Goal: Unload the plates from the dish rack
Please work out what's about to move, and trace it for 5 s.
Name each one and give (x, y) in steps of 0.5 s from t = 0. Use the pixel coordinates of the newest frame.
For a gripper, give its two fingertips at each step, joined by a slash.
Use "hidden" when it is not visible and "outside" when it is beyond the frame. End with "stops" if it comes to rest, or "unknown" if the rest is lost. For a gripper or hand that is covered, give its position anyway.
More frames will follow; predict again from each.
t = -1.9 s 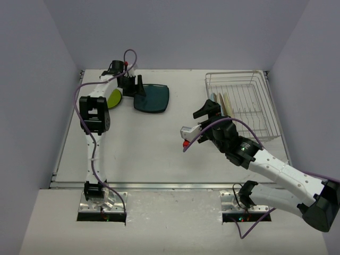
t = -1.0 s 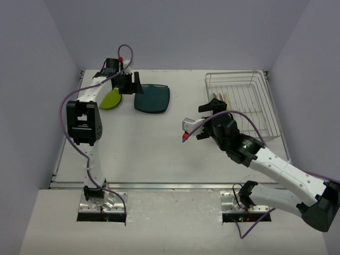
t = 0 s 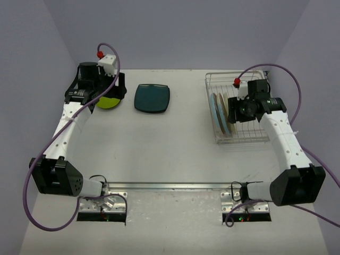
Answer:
cream and green plate: (229, 113) (230, 113) (233, 112) (236, 102) (216, 84) (163, 93) (139, 116) (137, 117) (136, 121) (122, 129) (115, 133)
robot's left gripper: (113, 88)/(127, 91) (109, 92)/(124, 95) (109, 94)/(124, 96) (111, 94)/(127, 96) (114, 87)/(129, 87) (118, 84)/(124, 79) (124, 105)/(126, 99) (127, 111)/(127, 108) (132, 115)/(132, 114) (114, 120)/(114, 120) (108, 129)/(109, 129)
robot's right gripper: (228, 120)/(238, 119) (226, 110)/(234, 109) (231, 109)/(233, 109) (235, 100)/(237, 100) (230, 78)/(232, 77) (168, 99)/(169, 97) (147, 118)/(147, 116) (149, 121)/(149, 120) (152, 127)/(151, 126) (169, 125)/(167, 115) (183, 130)/(182, 115)

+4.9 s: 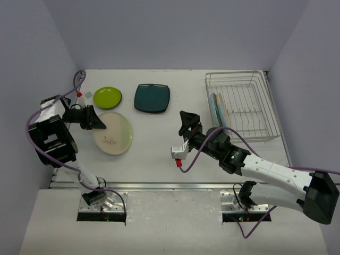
cream and green plate: (113, 133) (122, 133) (128, 132) (128, 130) (127, 129) (126, 130) (127, 132) stops
robot's left gripper: (107, 127)/(107, 127) (115, 132)/(116, 131) (119, 129)/(121, 128) (117, 125)/(122, 124) (118, 123)/(122, 121) (117, 123)/(122, 121) (115, 129)/(121, 128) (102, 130)/(112, 129) (100, 93)/(114, 98) (111, 93)/(124, 99) (109, 95)/(123, 101)
robot's right gripper: (181, 128)/(180, 113) (186, 132)/(185, 116) (186, 132)/(185, 115) (186, 132)/(185, 115) (187, 131)/(186, 114) (187, 131)/(186, 113) (187, 131)/(186, 113) (188, 131)/(187, 113) (217, 104)/(234, 91) (216, 116)/(229, 111) (215, 114)/(226, 109)

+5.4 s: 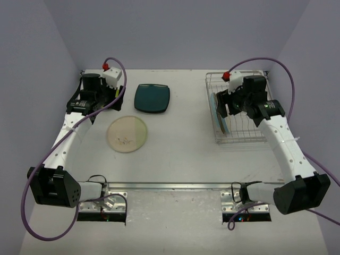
cream and blue plate: (224, 114) (225, 113) (227, 113) (228, 98) (208, 84) (166, 104) (151, 110) (147, 111) (146, 115) (134, 113) (123, 122)
robot's left gripper: (110, 96)/(123, 101) (111, 97)/(124, 102) (110, 97)/(123, 102) (109, 97)/(127, 103) (118, 87)/(134, 92) (116, 87)/(124, 86) (129, 110)/(131, 105) (133, 110)/(133, 107) (136, 115)/(135, 114) (127, 110)/(127, 109) (114, 118)/(114, 118)
robot's right gripper: (218, 109)/(230, 103) (218, 113)/(228, 109) (222, 112)/(226, 111) (226, 105)/(228, 104) (219, 85)/(221, 84) (167, 105)/(166, 103) (157, 113)/(157, 111) (156, 122)/(156, 121) (154, 123)/(153, 122) (162, 126)/(160, 116) (180, 128)/(181, 110)

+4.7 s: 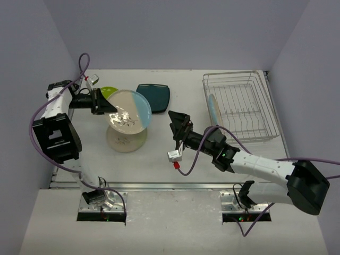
cream and blue plate: (128, 112) (122, 126) (124, 131) (124, 133) (121, 132) stops
cream and blue plate: (216, 115) (216, 115) hidden hidden (216, 115) (216, 115) (216, 115) (219, 113) (221, 105) (216, 83) (160, 111)
robot's left gripper: (118, 110)/(119, 110) (114, 120)/(114, 120) (117, 126)/(117, 126) (111, 132)/(115, 131) (105, 129)/(114, 129) (99, 112)/(112, 116) (103, 102)/(117, 108) (101, 106)/(116, 111) (102, 104)/(120, 110) (111, 90)/(128, 95) (136, 101)/(142, 103)
robot's right gripper: (169, 125)/(168, 113) (183, 125)/(187, 106) (191, 120)/(200, 100) (192, 120)/(201, 101) (203, 107)/(219, 94) (210, 104)/(227, 98) (207, 104)/(223, 100) (212, 110)/(220, 107) (218, 110)/(220, 110) (216, 81)/(218, 80) (166, 120)/(166, 118)

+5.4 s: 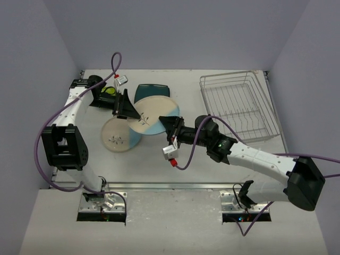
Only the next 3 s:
cream and blue plate: (153, 115) (149, 119) (138, 121) (114, 127) (116, 130) (119, 132) (122, 134)
robot's left gripper: (138, 118)/(141, 116) (140, 118)/(140, 117) (120, 115)/(120, 114) (104, 124)/(104, 123) (109, 131)/(109, 130) (106, 135)/(109, 133) (92, 111)/(109, 115)
robot's right gripper: (159, 121)/(158, 120) (158, 128)/(157, 127) (159, 128)/(157, 119) (172, 129)/(171, 116) (181, 132)/(180, 115) (184, 125)/(189, 107) (207, 109)/(224, 98)

